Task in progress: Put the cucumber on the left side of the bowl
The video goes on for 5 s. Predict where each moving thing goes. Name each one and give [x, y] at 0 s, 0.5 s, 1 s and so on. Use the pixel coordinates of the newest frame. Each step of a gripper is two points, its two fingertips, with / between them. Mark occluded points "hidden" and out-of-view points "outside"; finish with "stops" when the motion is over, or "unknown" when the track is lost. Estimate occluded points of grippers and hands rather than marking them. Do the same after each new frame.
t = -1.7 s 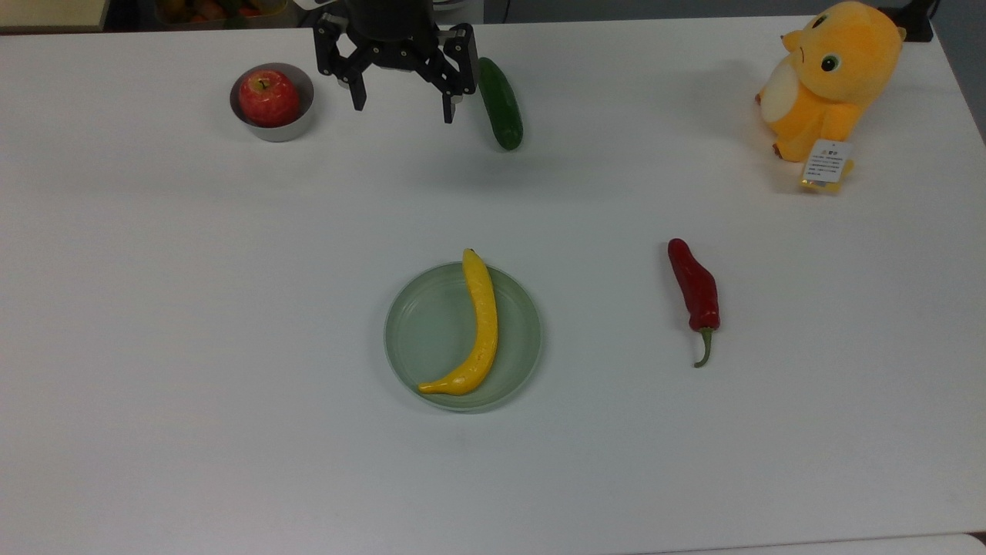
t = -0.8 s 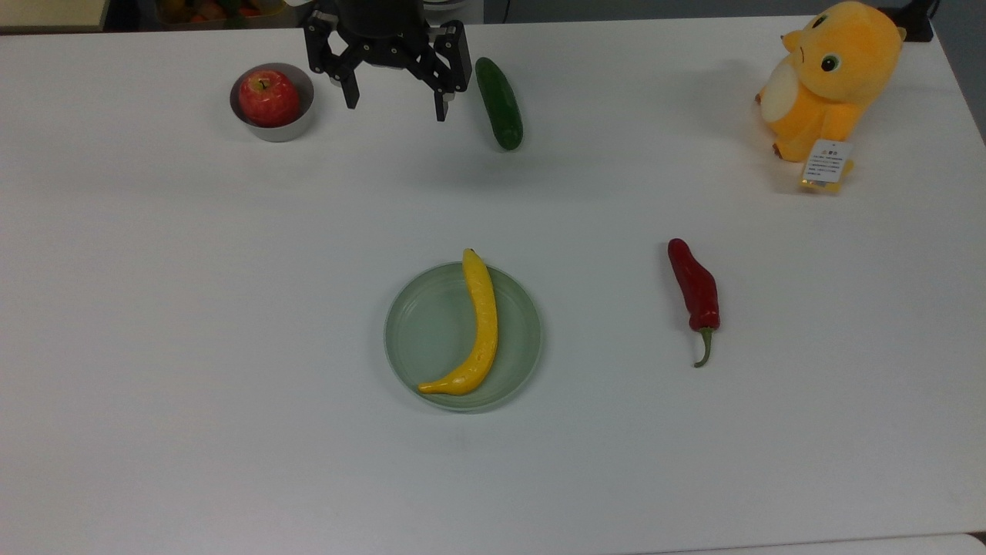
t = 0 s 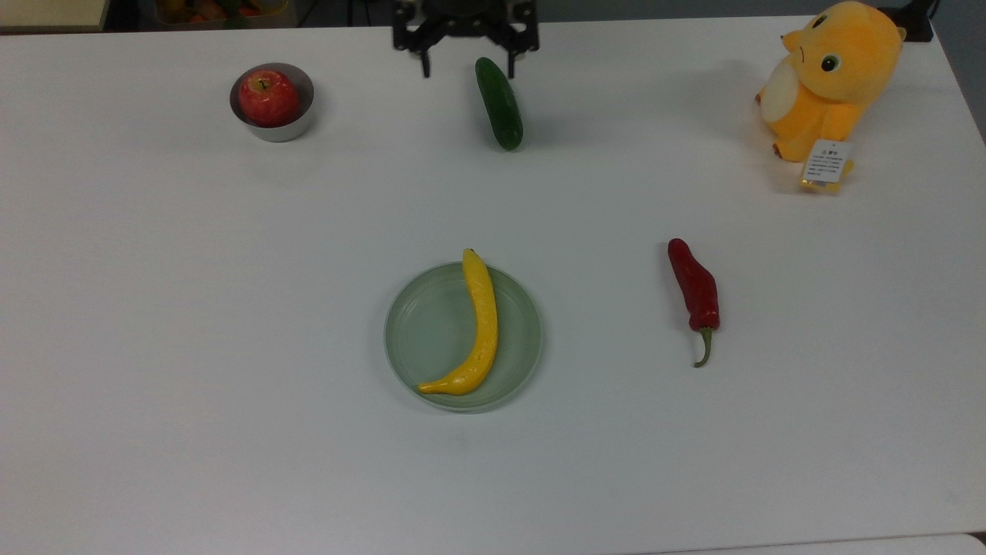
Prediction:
green cucumber: [499, 103] [499, 103] [499, 103] [499, 103] [499, 103] [499, 103] [504, 102] [510, 100] [499, 93] [469, 86] [439, 84]
black robot gripper: [427, 77]/[512, 79] [458, 53]/[534, 51] [473, 64]/[544, 60] [479, 93]/[547, 88] [481, 109]/[547, 105] [480, 118]/[543, 113] [487, 123]/[533, 118] [494, 124]/[527, 120] [482, 118]/[516, 115] [452, 112]/[488, 110] [421, 110]/[458, 109]

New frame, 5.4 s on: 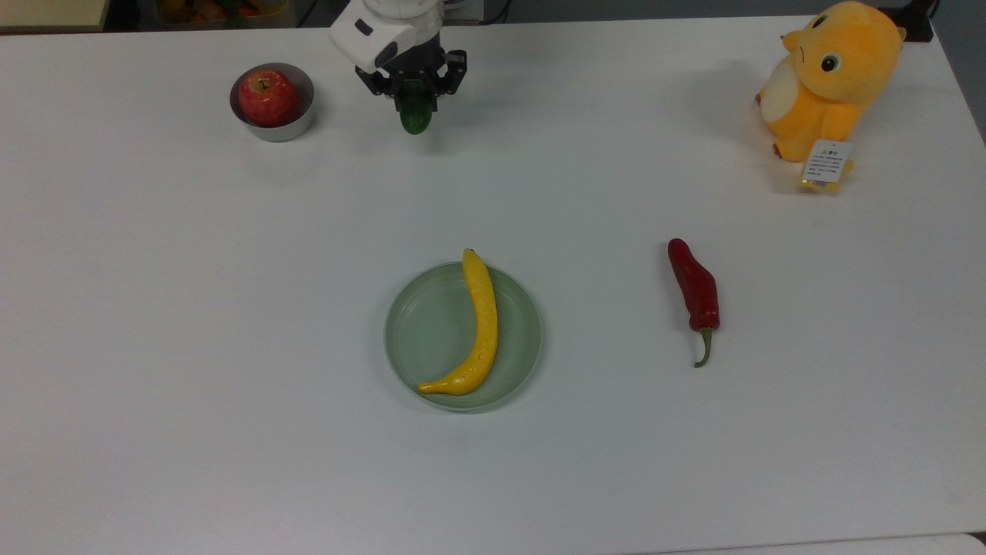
green cucumber: [416, 85] [386, 88] [383, 92] [370, 91] [359, 105] stops
black robot gripper: [397, 111]/[434, 111] [368, 111]/[405, 113] [363, 114]/[400, 117] [350, 113]/[386, 116] [333, 110]/[383, 114] [321, 113]/[389, 118] [315, 116]/[385, 122] [339, 93]/[417, 99] [389, 50]/[477, 55] [418, 48]/[506, 54] [421, 55]/[508, 62]

